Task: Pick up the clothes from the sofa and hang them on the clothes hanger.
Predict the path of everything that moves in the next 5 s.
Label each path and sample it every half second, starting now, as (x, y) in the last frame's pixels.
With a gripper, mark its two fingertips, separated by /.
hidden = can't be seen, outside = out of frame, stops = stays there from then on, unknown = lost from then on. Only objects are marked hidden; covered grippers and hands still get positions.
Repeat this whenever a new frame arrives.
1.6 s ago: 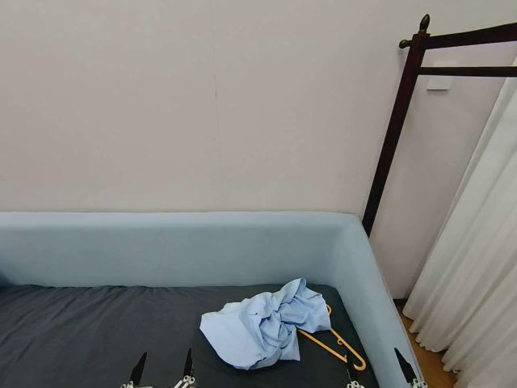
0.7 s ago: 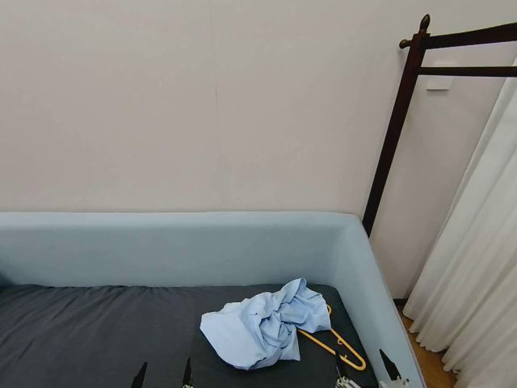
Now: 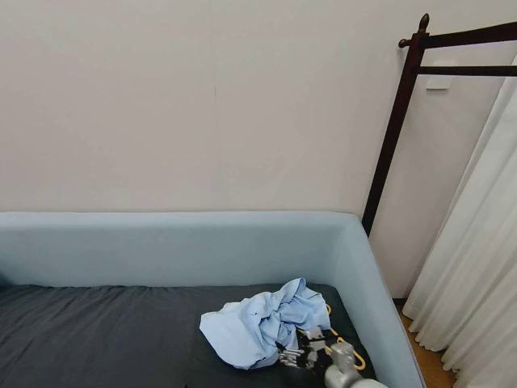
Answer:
light blue shirt: (264, 325) (264, 325) (264, 325) (264, 325) (265, 322) (261, 312) (249, 302) (247, 289) (235, 274) (238, 329) (239, 340)
robot's left gripper: outside outside outside outside outside outside/(174, 386) outside/(174, 384) outside/(168, 380) (135, 386)/(176, 378) outside outside
robot's right gripper: (305, 333)/(279, 342) (276, 330)/(253, 339) (263, 343)/(243, 351) (255, 346)/(247, 349) (248, 336)/(248, 336) (250, 250)/(250, 250) (257, 200)/(257, 200) (239, 179)/(239, 179) (253, 157)/(253, 157) (301, 335)/(301, 334) (306, 315)/(306, 315)

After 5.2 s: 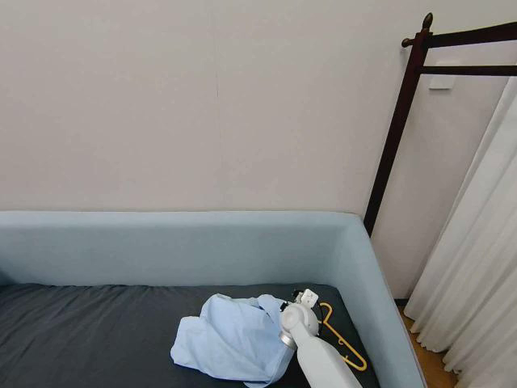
light blue shirt: (239, 339) (242, 339) (243, 339) (243, 339) (243, 339) (243, 338) (242, 335) (239, 329) (237, 325) stops
robot's left gripper: outside outside outside outside outside outside outside outside (171, 374)/(208, 383) (206, 363)/(235, 379) (233, 358)/(260, 366)
robot's right gripper: (297, 315)/(294, 312) (307, 308)/(290, 302) (350, 309)/(328, 323) (331, 315)/(318, 334) (323, 306)/(312, 325) (310, 312)/(306, 322) (308, 317)/(308, 317) (292, 268)/(292, 269) (279, 255)/(279, 255) (273, 248)/(273, 248) (267, 248)/(267, 248)

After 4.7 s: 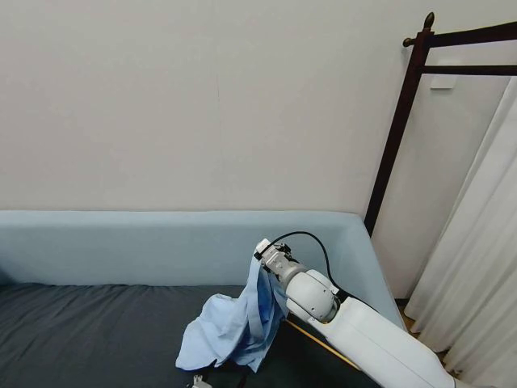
light blue shirt: (235, 323) (236, 323) (237, 323) (238, 323) (238, 323) (242, 320) (247, 296) (243, 250) (254, 236) (246, 261) (238, 287)
robot's left gripper: (216, 363)/(243, 375) (240, 357)/(267, 365) (246, 340)/(272, 347) (248, 333)/(268, 337) (249, 334)/(256, 335) (239, 335)/(239, 335) (199, 260)/(200, 260) (200, 185)/(200, 185) (213, 139)/(213, 139) (209, 142)/(209, 142) (172, 134)/(172, 134)
robot's right gripper: (265, 245)/(265, 245) (268, 248)/(268, 248) (274, 252)/(274, 252) (280, 254)/(280, 254) (280, 254)/(280, 254) (288, 257)/(288, 257) (284, 215)/(284, 215) (294, 168)/(294, 168) (310, 130)/(310, 130) (304, 140)/(304, 140) (314, 131)/(314, 131)

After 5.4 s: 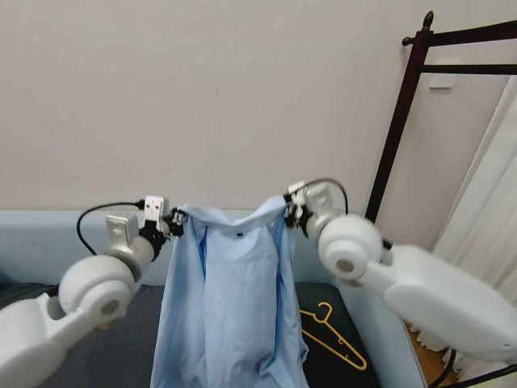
light blue shirt: (231, 307) (231, 323) (232, 336) stops
orange plastic hanger: (320, 332) (320, 332) (320, 332) (320, 332) (320, 332) (320, 332) (320, 332) (320, 332) (320, 332) (321, 331) (318, 314)
robot's left gripper: (184, 210)/(184, 210) (186, 246)/(187, 246) (206, 267)/(207, 267) (209, 269)/(209, 269) (209, 269)/(209, 269) (207, 270)/(207, 270) (214, 271)/(214, 271) (214, 276)/(214, 276) (212, 271)/(212, 271) (212, 271)/(212, 271) (207, 272)/(207, 272)
robot's right gripper: (289, 207)/(289, 207) (281, 250)/(281, 250) (290, 277)/(290, 277) (297, 275)/(289, 277) (319, 283)/(299, 289) (340, 303)/(318, 310) (345, 325)/(324, 329) (344, 325)/(325, 329) (339, 331)/(328, 333) (336, 335)/(335, 335) (333, 320)/(332, 320)

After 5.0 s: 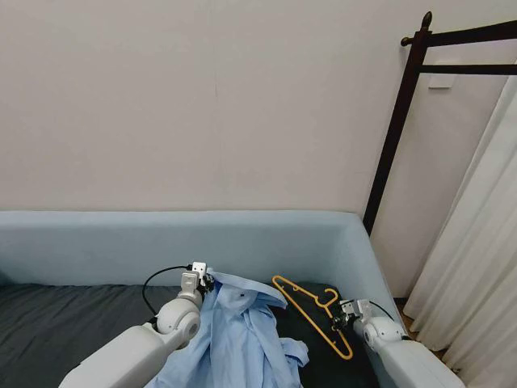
light blue shirt: (233, 339) (230, 339) (230, 339) (230, 339) (231, 340) (235, 340) (241, 337) (246, 333) (253, 328) (254, 325) (247, 322)
orange plastic hanger: (317, 313) (317, 282) (299, 296) (280, 309) (267, 315) (272, 309) (278, 300) (279, 295) (285, 285) (284, 277) (278, 269)
robot's left gripper: (206, 272)/(206, 272) (199, 273)/(199, 273) (197, 271)/(197, 271) (198, 274)/(198, 274) (206, 278)/(206, 278) (214, 281)/(214, 281) (237, 271)/(237, 271) (256, 269)/(256, 269) (263, 281)/(263, 281) (275, 268)/(275, 268) (273, 274)/(281, 275)
robot's right gripper: (333, 316)/(332, 316) (340, 286)/(339, 286) (342, 301)/(341, 302) (306, 321)/(305, 322) (296, 316)/(295, 317) (301, 314)/(300, 315) (297, 305)/(296, 306) (303, 303)/(302, 304) (308, 284)/(307, 285) (308, 277)/(307, 277) (301, 268)/(300, 268)

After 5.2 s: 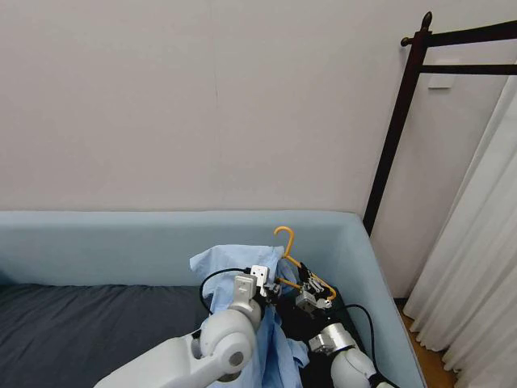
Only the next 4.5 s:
light blue shirt: (245, 321) (239, 322) (237, 321) (237, 320) (235, 319) (235, 319) (234, 321) (233, 322) (233, 322) (224, 331)
orange plastic hanger: (276, 266) (279, 264) (277, 258) (278, 256) (275, 252) (271, 251) (268, 253) (263, 253) (259, 250) (235, 269)
robot's left gripper: (263, 279)/(276, 282) (235, 259)/(263, 270) (231, 205)/(252, 219) (241, 222)/(254, 241) (246, 232)/(253, 252) (242, 247)/(246, 263) (244, 256)/(246, 260) (248, 260)/(248, 261) (241, 262)/(241, 263) (214, 280)/(214, 280)
robot's right gripper: (302, 267)/(301, 267) (306, 265)/(305, 265) (305, 258)/(304, 259) (307, 255)/(306, 256) (302, 253)/(301, 254) (298, 250)/(297, 251) (292, 249)/(292, 250) (292, 250)/(291, 251) (295, 262)/(283, 273) (313, 301)/(292, 320)

